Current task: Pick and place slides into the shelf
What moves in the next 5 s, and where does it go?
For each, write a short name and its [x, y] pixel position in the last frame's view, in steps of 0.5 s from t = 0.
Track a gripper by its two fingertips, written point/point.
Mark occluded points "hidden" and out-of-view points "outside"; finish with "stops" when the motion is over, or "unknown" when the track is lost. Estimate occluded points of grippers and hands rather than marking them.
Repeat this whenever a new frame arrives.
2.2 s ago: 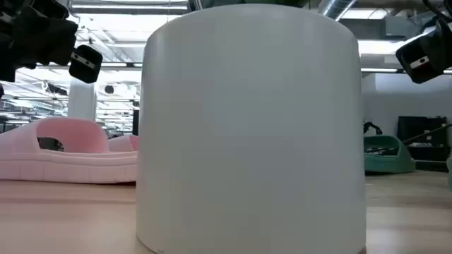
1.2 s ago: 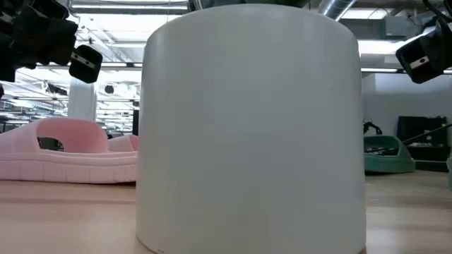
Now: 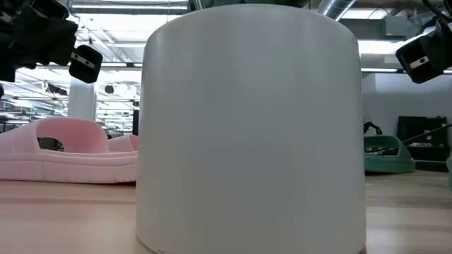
robot's left gripper: [74, 28]/[74, 28] [84, 31]/[84, 31] [125, 67]/[125, 67] [120, 61]/[120, 61] [112, 63]/[112, 63] [105, 89]/[105, 89] [100, 88]/[100, 88] [73, 110]/[74, 110] [74, 121]/[83, 119] [81, 131]/[92, 128] [79, 139]/[91, 138]

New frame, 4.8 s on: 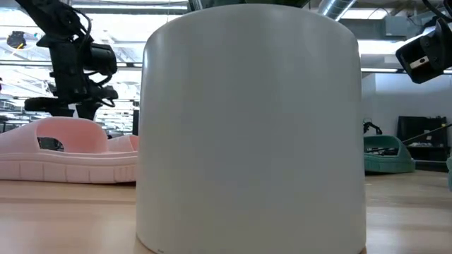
pink slide sandal: [130, 151] [130, 151] [130, 151] [130, 150] [130, 150] [130, 149] [129, 144] [134, 131] [151, 109] hidden hidden
robot's left gripper: [76, 136]/[88, 134] [79, 144]/[90, 143] [78, 151]/[90, 150] [79, 154]/[89, 153] [85, 154]/[85, 154] [90, 145]/[90, 145] [88, 131]/[88, 131] [91, 118]/[91, 118] [108, 103]/[108, 103] [131, 87]/[131, 87] [156, 91]/[156, 90]

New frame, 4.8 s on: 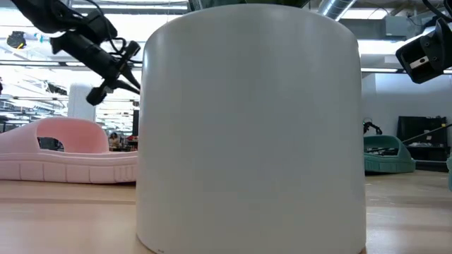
robot's left gripper: [145, 91]/[145, 91] [173, 90]/[173, 90] [185, 102]/[185, 102] [186, 103]/[186, 103] [189, 111]/[189, 111] [205, 116]/[205, 116] [197, 124]/[197, 124] stops

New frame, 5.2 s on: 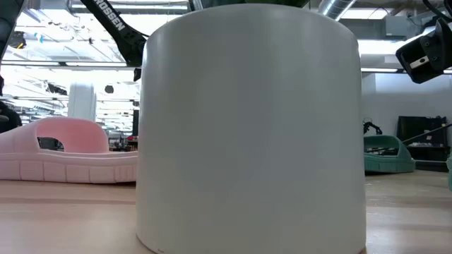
robot's left gripper: [196, 126]/[197, 125] [195, 126]/[198, 124] [194, 128]/[200, 123] [194, 126]/[199, 121] [172, 112]/[177, 108] [148, 96]/[151, 90] [120, 92]/[122, 85] [103, 87]/[104, 79] [96, 80]/[95, 71] [95, 59]/[92, 48] [75, 54]/[71, 42]

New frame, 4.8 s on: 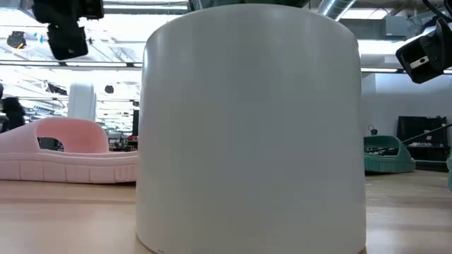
robot's left gripper: [84, 52]/[81, 41] [60, 64]/[57, 53] [55, 70]/[53, 59] [46, 75]/[47, 64] [50, 84]/[50, 72] [33, 98]/[32, 86] [37, 105]/[36, 94] [32, 117]/[31, 108] [32, 132]/[32, 125] [27, 143]/[26, 137] [31, 149]/[30, 143]

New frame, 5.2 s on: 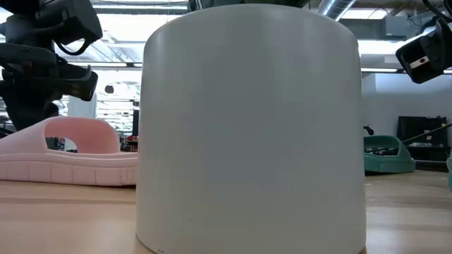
pink slide sandal: [76, 155] [76, 153] [75, 148] [71, 146] [65, 152] [63, 153] [61, 153] [61, 150] [66, 143] [83, 134] [100, 124]
robot's left gripper: [38, 148]/[36, 143] [39, 150]/[38, 146] [38, 170]/[35, 167] [33, 171]/[33, 171] [21, 164]/[21, 163] [14, 160]/[14, 160] [17, 155]/[17, 155] [35, 140]/[35, 140] [49, 127]/[49, 127] [69, 112]/[69, 112] [68, 103]/[68, 103]

